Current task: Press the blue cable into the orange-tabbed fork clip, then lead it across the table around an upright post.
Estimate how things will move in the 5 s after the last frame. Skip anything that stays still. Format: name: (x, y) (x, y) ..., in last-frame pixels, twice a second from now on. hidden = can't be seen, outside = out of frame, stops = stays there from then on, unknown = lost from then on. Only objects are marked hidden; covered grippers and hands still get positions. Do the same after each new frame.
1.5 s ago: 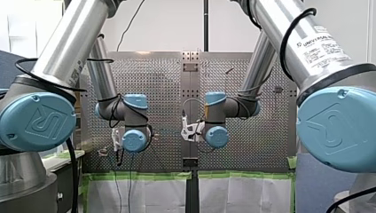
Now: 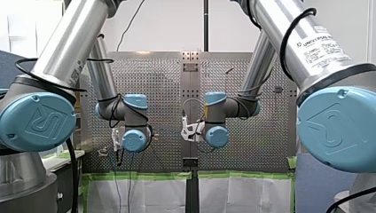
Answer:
blue cable: (130, 171) (130, 171) (130, 171) (130, 171) (130, 171) (130, 171) (129, 172) (127, 176) (127, 173) (124, 170) (118, 172)
robot's left gripper: (148, 130) (148, 130) (148, 130) (148, 130) (148, 130) (148, 130) (147, 135) (148, 139) (150, 129) (139, 124) (134, 128)
robot's right gripper: (202, 126) (202, 126) (202, 126) (202, 126) (202, 125) (202, 125) (200, 127) (201, 147) (204, 150) (197, 127) (192, 137)

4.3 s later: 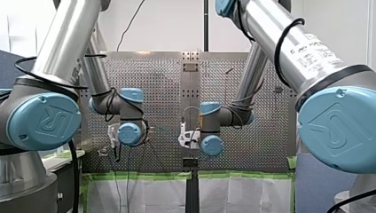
blue cable: (128, 170) (120, 171) (116, 174) (116, 177) (116, 177) (116, 176) (116, 176) (116, 175) (116, 173) (116, 172) (116, 170)
robot's left gripper: (143, 125) (135, 127) (130, 130) (128, 140) (131, 148) (132, 147) (134, 146) (134, 145) (134, 148) (133, 146) (132, 143)
robot's right gripper: (199, 133) (193, 132) (192, 145) (193, 158) (195, 154) (201, 153) (204, 153) (207, 158) (210, 157) (211, 156) (215, 154)

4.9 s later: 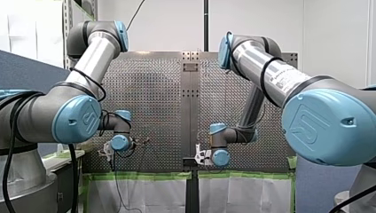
blue cable: (116, 171) (117, 168) (118, 166) (118, 164) (123, 163) (128, 162) stops
robot's left gripper: (132, 143) (132, 142) (132, 142) (128, 149) (132, 143) (134, 139) (138, 137) (135, 134) (132, 143) stops
robot's right gripper: (214, 155) (220, 148) (223, 147) (222, 148) (221, 148) (221, 148) stops

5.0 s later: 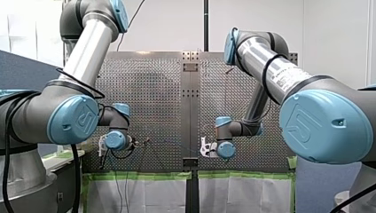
robot's left gripper: (132, 143) (138, 142) (140, 142) (140, 142) (149, 140) (156, 134) (156, 141) stops

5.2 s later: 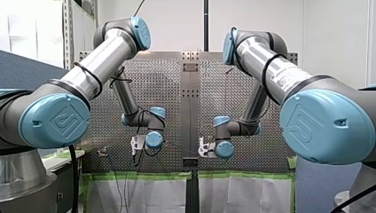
blue cable: (129, 162) (130, 161) (136, 157) (138, 155) (141, 152) (143, 149) (144, 147) (145, 145) (147, 141) (148, 138) (151, 133)
robot's left gripper: (157, 142) (158, 143) (164, 131) (166, 115) (168, 98) (169, 89) (171, 82) (175, 75) (182, 63) (188, 58) (196, 64)
robot's right gripper: (216, 149) (216, 150) (217, 139) (216, 121) (216, 113) (212, 92) (213, 72) (217, 63) (223, 57) (232, 48) (248, 49)

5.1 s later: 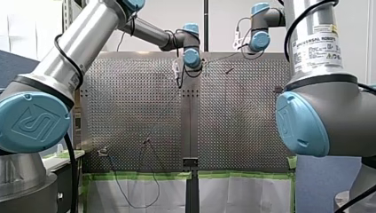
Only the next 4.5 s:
blue cable: (152, 132) (153, 132) (153, 132) (154, 132) (155, 131) (158, 129) (160, 129) (163, 128) (165, 127) (171, 123)
robot's left gripper: (198, 66) (207, 69) (210, 70) (211, 83) (210, 86) stops
robot's right gripper: (252, 49) (259, 51) (261, 55) (260, 75) (258, 99) (258, 109) (258, 112) (258, 114) (261, 117) (270, 131)

